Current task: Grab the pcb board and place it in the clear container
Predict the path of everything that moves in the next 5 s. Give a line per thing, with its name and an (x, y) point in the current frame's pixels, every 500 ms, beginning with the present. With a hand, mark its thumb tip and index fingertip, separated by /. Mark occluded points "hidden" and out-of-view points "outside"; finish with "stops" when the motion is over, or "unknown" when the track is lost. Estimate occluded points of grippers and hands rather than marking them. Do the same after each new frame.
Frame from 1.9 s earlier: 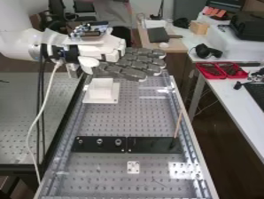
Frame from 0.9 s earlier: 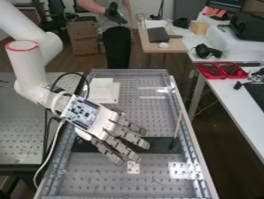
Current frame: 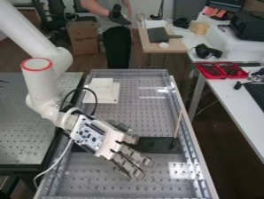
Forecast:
small dark green pcb board: hidden hidden hidden hidden hidden hidden hidden hidden hidden (137, 119) (143, 90)
white and grey robot hand: (130, 130)/(137, 141) (134, 128)/(141, 130) (134, 132)/(141, 133) (134, 134)/(140, 135) (132, 137)/(138, 138) (132, 139)/(137, 140) (133, 139)/(137, 140) (133, 139)/(137, 140) (134, 131)/(138, 132) (134, 119)/(139, 118) (141, 87)/(145, 86)
black-gloved human hand: (127, 20)/(131, 24) (129, 20)/(134, 21) (128, 22)/(133, 22) (127, 23)/(132, 24) (125, 26)/(129, 26) (124, 28)/(127, 27) (123, 28)/(127, 28) (124, 28)/(127, 28) (125, 22)/(128, 21) (127, 11)/(130, 11) outside

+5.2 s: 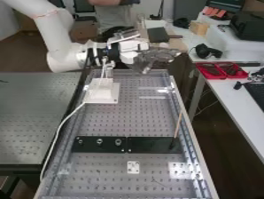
small dark green pcb board: (146, 75) (145, 78) (144, 82) (145, 87) (146, 92) stops
white and grey robot hand: (144, 72)/(147, 72) (143, 76)/(146, 75) (142, 79)/(145, 79) (143, 77)/(153, 77) (143, 71)/(161, 68) (137, 51)/(167, 40) (129, 51)/(160, 41) (128, 47)/(160, 37) (128, 48)/(160, 37) (129, 48)/(161, 37) (127, 45)/(160, 34)

